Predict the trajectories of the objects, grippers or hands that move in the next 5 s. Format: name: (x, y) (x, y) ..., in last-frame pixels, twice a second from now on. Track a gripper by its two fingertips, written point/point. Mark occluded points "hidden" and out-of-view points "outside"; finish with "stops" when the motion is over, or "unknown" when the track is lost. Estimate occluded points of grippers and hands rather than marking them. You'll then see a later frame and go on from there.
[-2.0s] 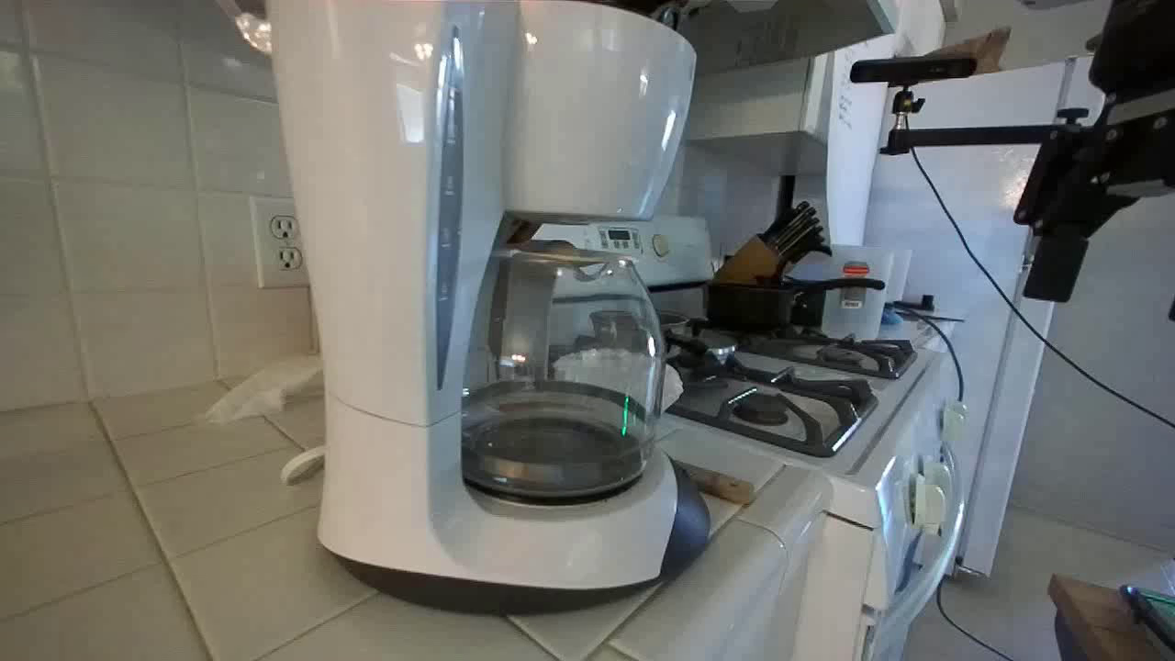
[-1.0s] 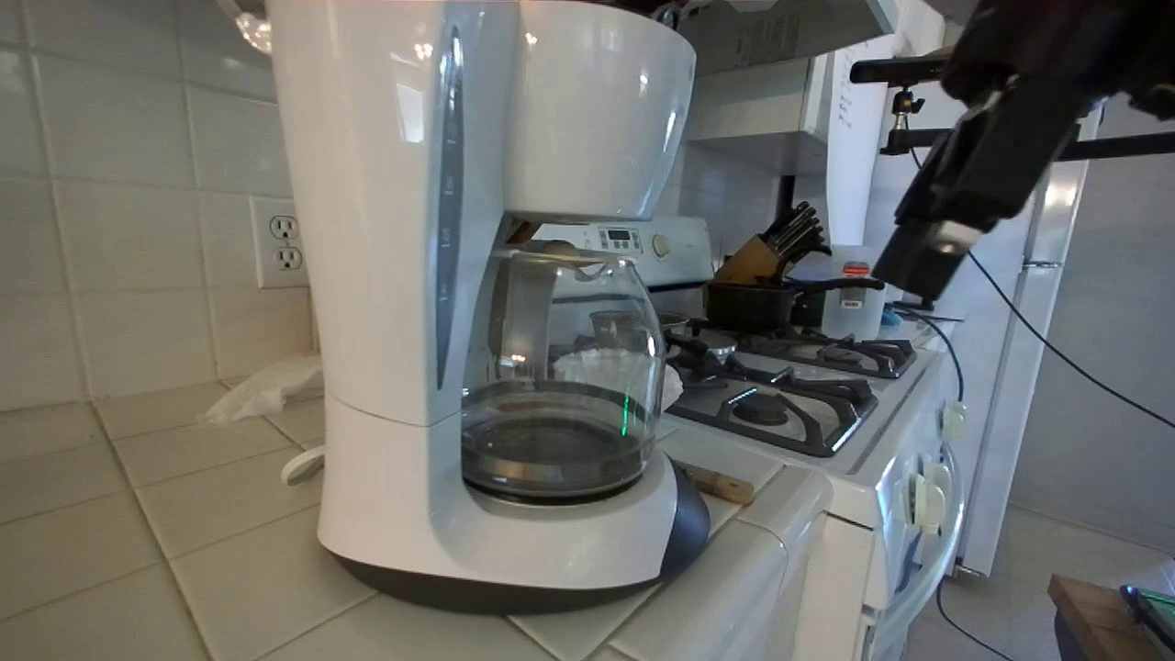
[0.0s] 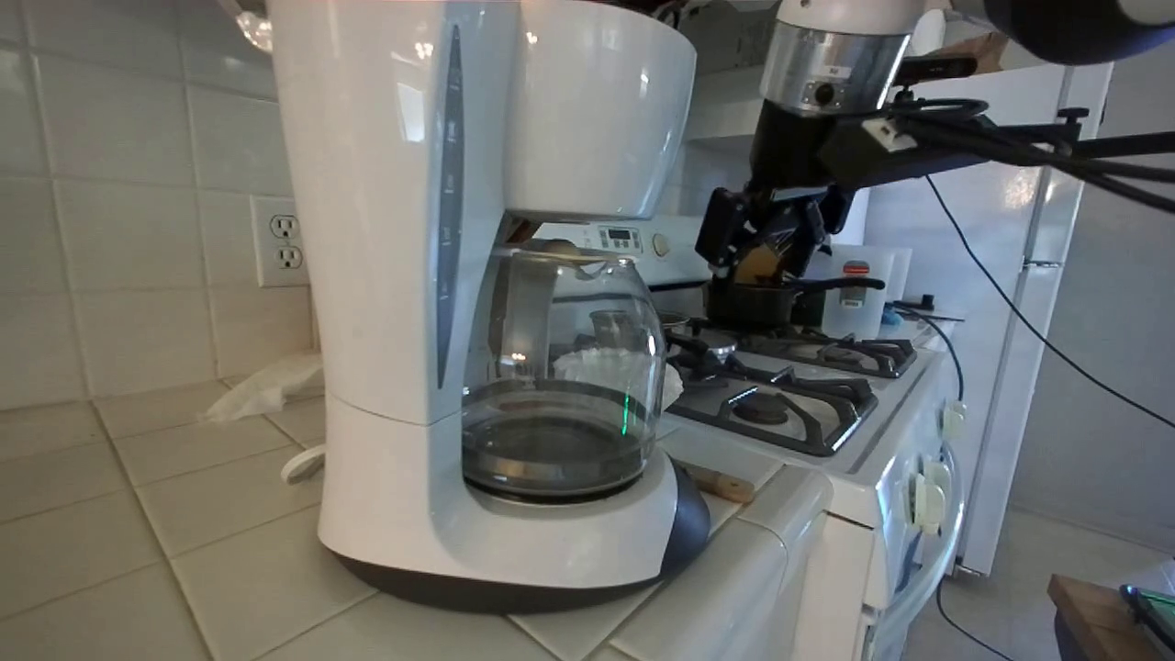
gripper: (788, 273)/(719, 293) (776, 299)/(695, 316) (752, 314)/(668, 323) (739, 322)/(656, 327) (729, 352)/(647, 353) (698, 351)/(617, 341) (669, 350)/(593, 332) (672, 357)/(598, 340) (679, 364)/(605, 348) (685, 373)/(610, 358) (684, 374)/(610, 358)

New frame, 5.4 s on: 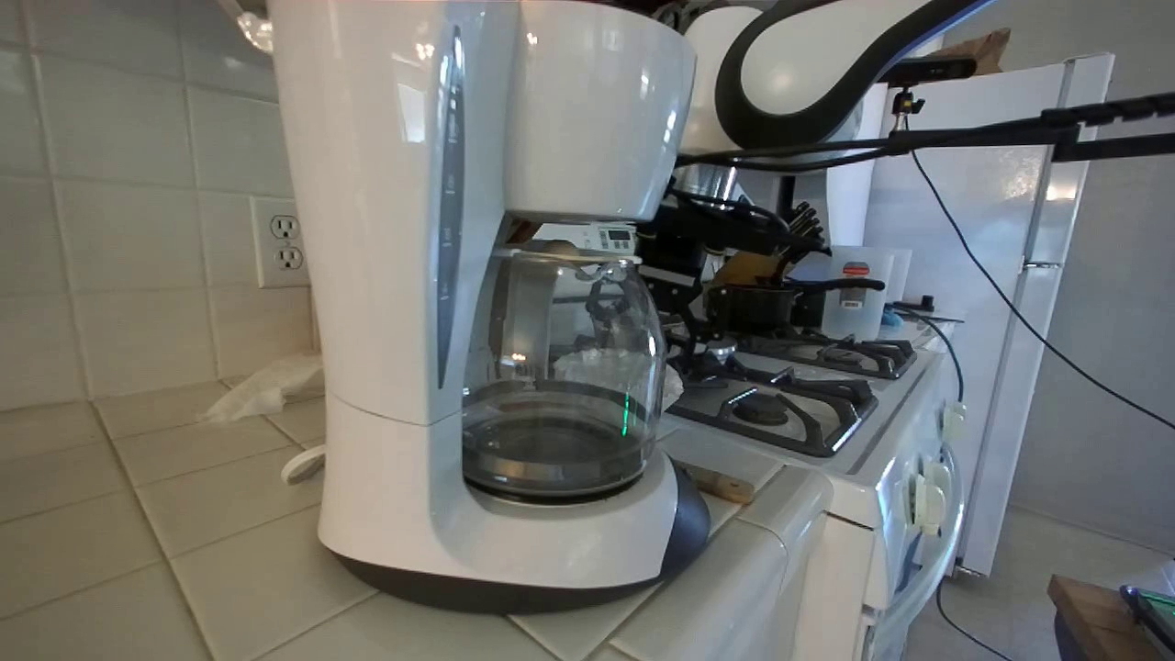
white paper coffee filter: (617, 382) (617, 382) (615, 384) (612, 385) (610, 386) (604, 385) (598, 383) (594, 381) (592, 380) (583, 378) (566, 373)
gripper: (680, 372)/(606, 355) (669, 371)/(595, 352) (665, 378)/(592, 359) (664, 383)/(591, 364) (663, 383)/(590, 364) (656, 390)/(594, 374) (637, 396)/(610, 389) (628, 397)/(621, 395) (627, 398)/(622, 397) (616, 396)/(614, 395) (602, 374)/(600, 374)

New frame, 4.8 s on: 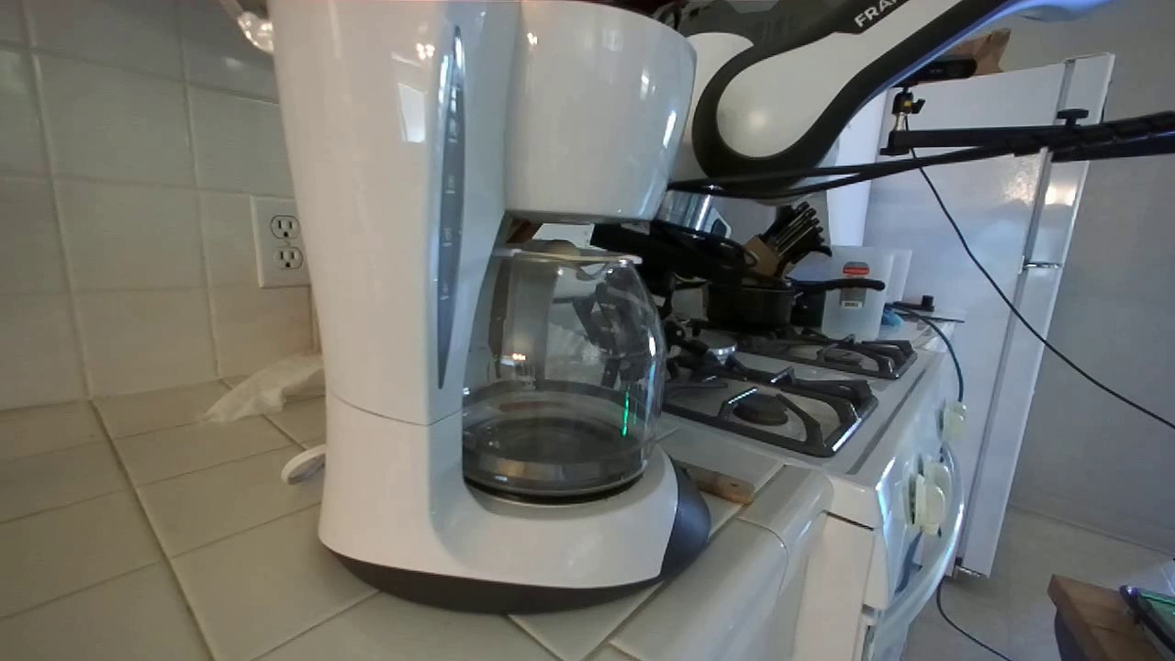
gripper: (607, 388)/(605, 388) (611, 357)/(609, 357) (643, 344)/(626, 339) (656, 348)/(598, 333) (653, 353)/(577, 334) (638, 353)/(565, 333) (651, 349)/(580, 331) (628, 344)/(558, 320) (630, 345)/(560, 322) (638, 370)/(569, 351) (653, 389)/(582, 375)

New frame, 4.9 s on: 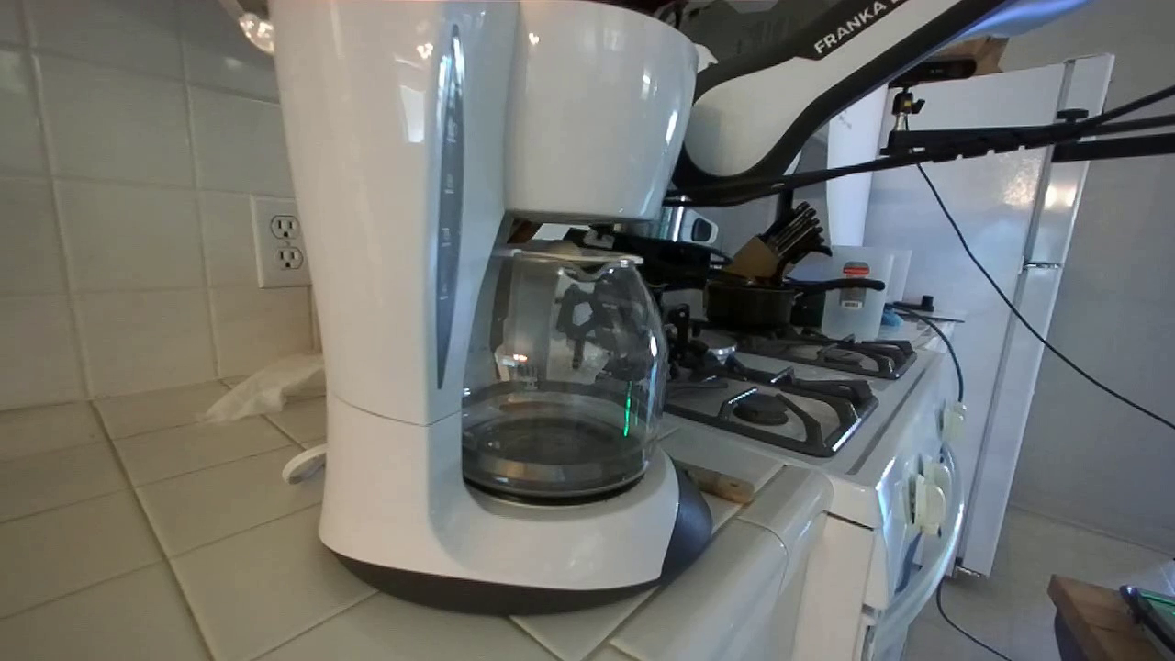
white paper coffee filter: (554, 371) (554, 373) (554, 374) (558, 376) (563, 379) (577, 382) (613, 389) (636, 393) (655, 394) stops
gripper: (648, 388)/(578, 373) (694, 397)/(621, 394) (708, 401)/(634, 402) (685, 390)/(610, 386) (662, 388)/(591, 377) (673, 405)/(602, 397) (708, 407)/(634, 411) (738, 403)/(662, 418) (753, 399)/(676, 422) (748, 388)/(670, 409) (710, 352)/(632, 354)

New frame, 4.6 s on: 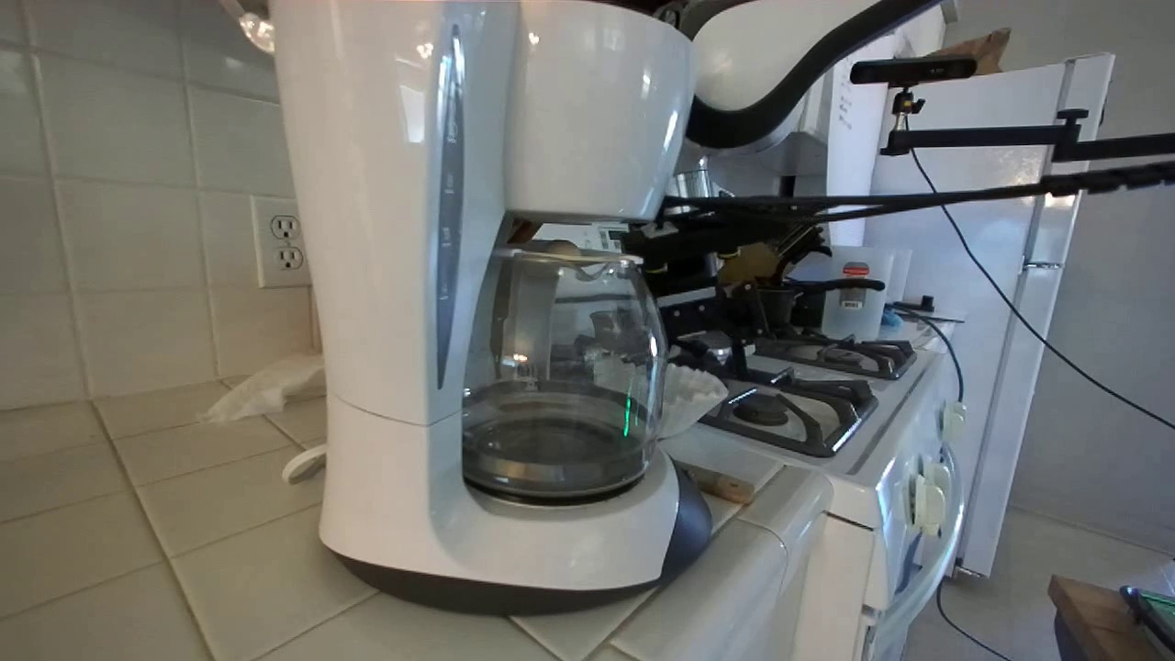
gripper: (740, 380)/(662, 398) (704, 350)/(627, 350) (700, 345)/(624, 342) (707, 347)/(633, 343) (736, 338)/(664, 334) (749, 346)/(675, 334) (745, 336)/(674, 321) (747, 350)/(676, 336) (747, 356)/(675, 343) (733, 365)/(661, 348) (718, 377)/(648, 357)

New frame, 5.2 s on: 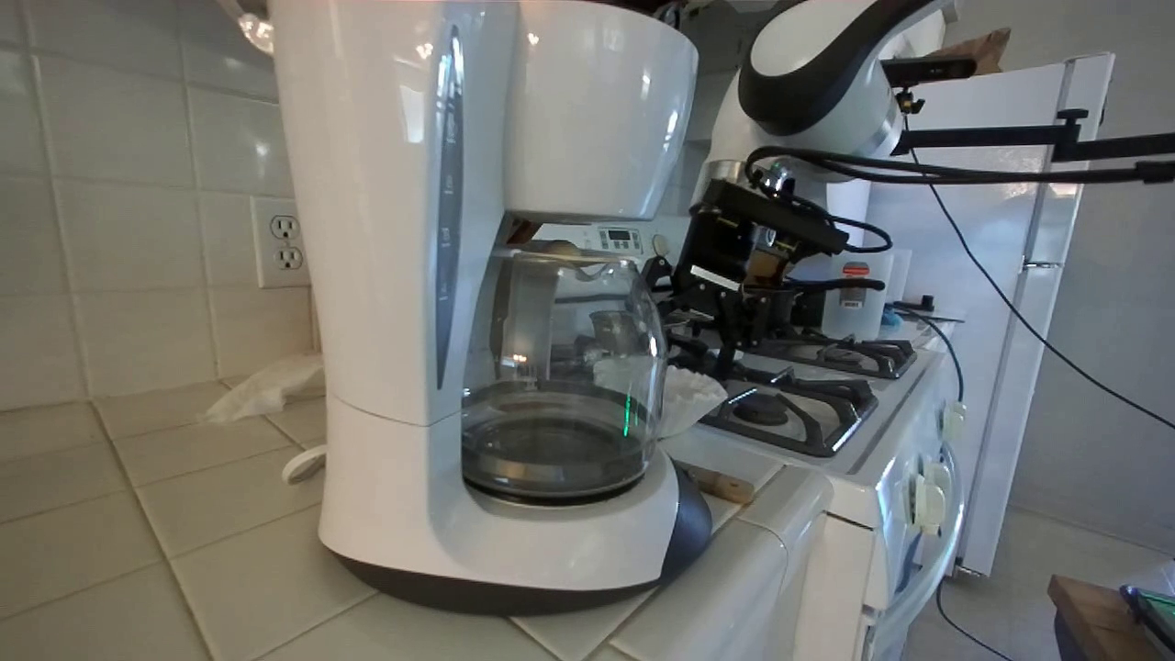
white paper coffee filter: (659, 395) (658, 395) (657, 395) (656, 395) (648, 393) (639, 391) (632, 390) (625, 388) stops
gripper: (717, 380)/(648, 360) (715, 381)/(646, 360) (714, 376)/(646, 354) (715, 376)/(647, 355) (715, 380)/(647, 359) (707, 386)/(652, 370) (701, 388)/(656, 375) (692, 388)/(664, 380) (683, 387)/(673, 384) (680, 386)/(676, 385) (677, 370)/(675, 369)

